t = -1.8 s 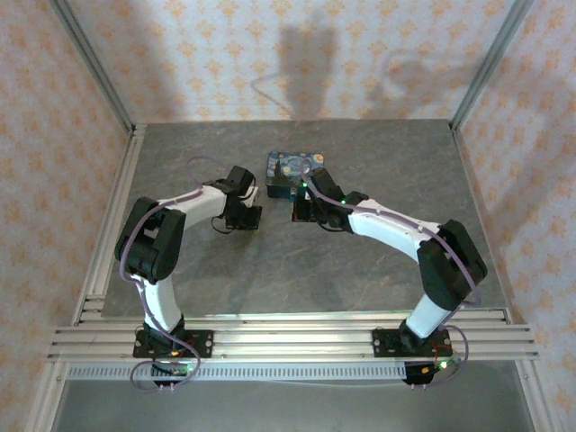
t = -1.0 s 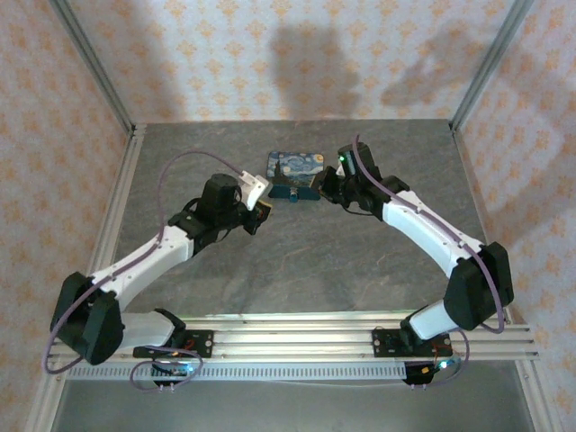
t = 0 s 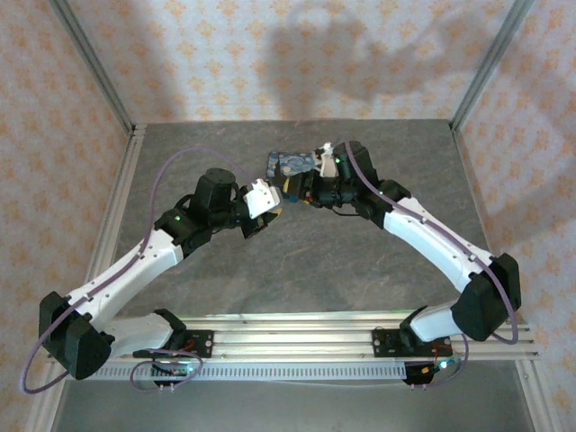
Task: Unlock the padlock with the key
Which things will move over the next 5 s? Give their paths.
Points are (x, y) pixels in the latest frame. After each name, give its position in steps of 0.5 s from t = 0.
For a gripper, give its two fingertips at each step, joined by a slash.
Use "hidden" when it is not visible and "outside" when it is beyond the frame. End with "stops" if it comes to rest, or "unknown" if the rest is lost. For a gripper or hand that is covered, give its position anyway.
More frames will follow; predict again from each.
small silver key: hidden hidden hidden hidden hidden hidden (264, 194) (265, 203) (265, 212) (267, 215) (268, 217)
robot's left gripper: (280, 208)/(280, 208) (279, 209)/(279, 209) (265, 177)/(265, 177) (260, 183)/(261, 183) (260, 183)/(260, 183) (262, 185)/(262, 185) (259, 186)/(260, 186) (234, 194)/(247, 197) (250, 206)/(256, 215) (267, 209)/(271, 218) (268, 209)/(271, 218)
robot's right gripper: (285, 188)/(292, 191) (285, 196)/(292, 197) (279, 214)/(290, 210) (260, 205)/(269, 197) (258, 198)/(264, 192) (260, 196)/(261, 194) (263, 196)/(263, 195) (269, 200)/(269, 199) (270, 212)/(270, 211) (272, 219)/(272, 218) (272, 221)/(272, 220)

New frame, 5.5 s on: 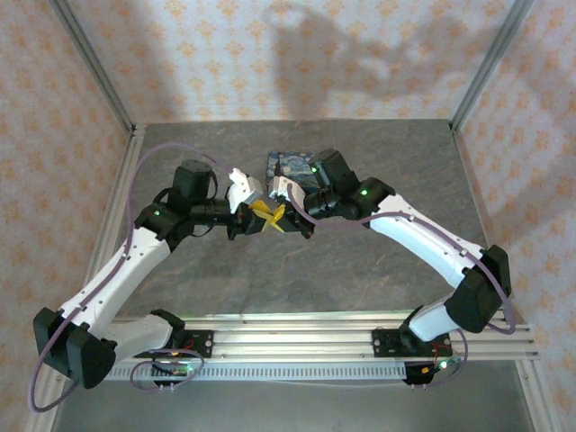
small silver key: (269, 220) (270, 219) (265, 206) hidden hidden hidden hidden hidden hidden hidden hidden
robot's left gripper: (270, 211)/(273, 218) (273, 215)/(273, 215) (262, 211)/(263, 211) (271, 193)/(271, 193) (280, 190)/(280, 190) (280, 190)/(280, 190) (281, 192)/(281, 192) (282, 197)/(282, 197) (284, 197)/(284, 197) (281, 192)/(286, 199) (254, 189)/(280, 214)
robot's right gripper: (272, 223)/(272, 223) (273, 225)/(273, 224) (286, 198)/(296, 190) (286, 174)/(296, 182) (280, 186)/(285, 196) (279, 186)/(283, 194) (278, 187)/(283, 198) (279, 186)/(283, 195) (279, 188)/(283, 196) (280, 191)/(280, 191) (292, 161)/(293, 162)

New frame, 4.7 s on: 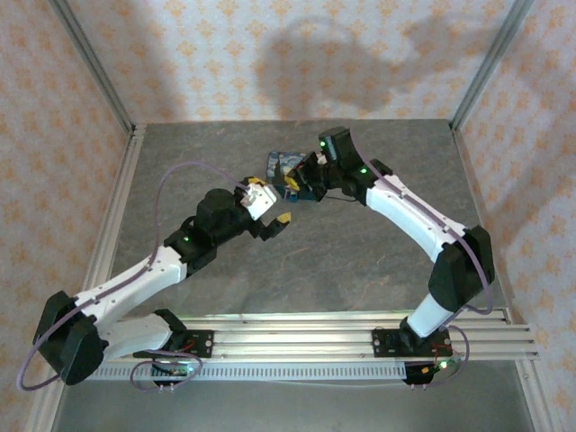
small silver key: hidden hidden hidden (273, 138) (272, 138) (269, 141) (270, 150) (272, 161) (275, 179) (274, 181) (279, 185)
robot's left gripper: (266, 185)/(287, 212) (250, 188)/(278, 208) (244, 183)/(263, 182) (266, 168)/(272, 166) (272, 158)/(274, 157) (274, 157)/(277, 156) (276, 156)/(276, 156) (272, 175)/(272, 176) (276, 180)/(276, 180) (277, 181)/(277, 181) (278, 185)/(278, 185)
robot's right gripper: (287, 179)/(288, 180) (291, 155)/(292, 155) (279, 148)/(279, 148) (276, 138)/(276, 138) (276, 138)/(276, 138) (270, 141)/(271, 141) (271, 140)/(272, 140) (280, 142)/(290, 144) (277, 179)/(284, 180) (276, 180)/(280, 181) (279, 173)/(284, 174)

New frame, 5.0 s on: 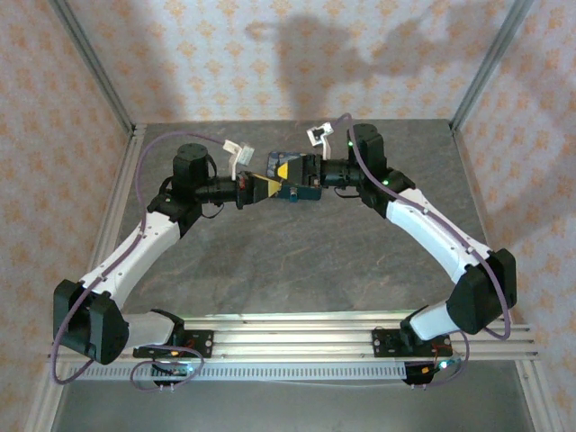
small silver key: (279, 185) (279, 185) (279, 185) (275, 181) (272, 177) (280, 171) (286, 176) (287, 176) (286, 175) (268, 177) (264, 176)
robot's left gripper: (278, 185)/(278, 185) (278, 186)/(278, 186) (278, 186)/(278, 186) (272, 179)/(278, 181) (262, 180)/(269, 179) (275, 173)/(279, 173) (281, 178)/(284, 177) (281, 177)/(284, 177) (282, 175)/(282, 175) (265, 180)/(265, 180) (252, 180)/(252, 180)
robot's right gripper: (279, 172)/(284, 174) (278, 176)/(280, 177) (278, 179)/(278, 179) (286, 177)/(287, 177) (287, 168)/(287, 168) (285, 166)/(285, 166) (285, 165)/(285, 166) (284, 167)/(284, 167) (284, 166)/(284, 166) (285, 168)/(297, 172) (287, 202)/(303, 204)

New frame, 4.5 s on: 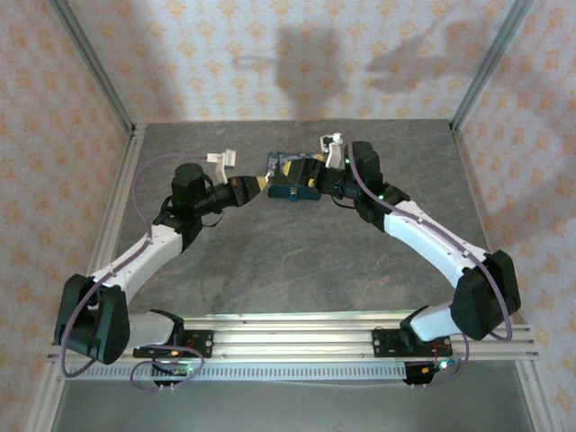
blue Starry Night tin box: (295, 175) (295, 175) (295, 175) (295, 175) (294, 173) (293, 172) (292, 175) (288, 181) stops
small blue padlock: (293, 194) hidden hidden hidden hidden hidden (287, 198) (284, 197) (282, 197) stops
small silver key: (268, 177) (264, 176) (260, 175) (257, 178) (256, 186) (257, 196) (263, 211) (271, 210) (274, 204) stops
robot's left gripper: (265, 181)/(265, 181) (252, 180)/(253, 180) (255, 173)/(255, 173) (255, 179)/(255, 179) (255, 187)/(255, 187) (253, 193)/(253, 193) (259, 219)/(259, 219) (267, 210)/(267, 210) (273, 208)/(273, 208) stops
robot's right gripper: (286, 168)/(297, 172) (287, 202)/(303, 204) (290, 198)/(306, 199) (290, 198)/(304, 199) (290, 195)/(298, 195) (290, 194)/(295, 194) (291, 195)/(295, 196) (286, 192)/(289, 194) (282, 193)/(284, 195) stops

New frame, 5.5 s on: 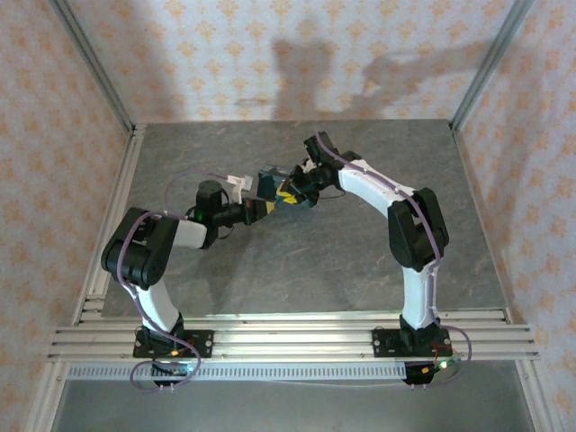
blue Starry Night tin box: (287, 185) (289, 185) (290, 186) (291, 188) (293, 190) (293, 191) (293, 193) (294, 195) stops
small blue padlock: (280, 198) (281, 198) (282, 198) (283, 199) (284, 201) (284, 201) (285, 211) (288, 220) (292, 220) (294, 218) hidden
small silver key: (275, 203) (277, 203) (278, 203) (280, 206) (282, 207) (283, 205) (284, 217) (285, 226) (287, 226) stops
robot's left gripper: (272, 205)/(272, 205) (273, 205)/(273, 205) (274, 205)/(274, 205) (277, 208)/(277, 208) (279, 208)/(279, 208) (281, 205)/(281, 205) (282, 217)/(282, 217) (283, 230)/(283, 230) (283, 228)/(283, 228) (286, 231)/(287, 231) (286, 232)/(286, 232)
robot's right gripper: (281, 195)/(283, 198) (281, 195)/(284, 197) (282, 195)/(284, 197) (284, 198)/(286, 200) (285, 198)/(288, 200) (285, 199)/(288, 201) (286, 209)/(289, 211) (280, 215)/(292, 224) (291, 212)/(305, 222) (292, 222)/(304, 233) (290, 217)/(300, 228)

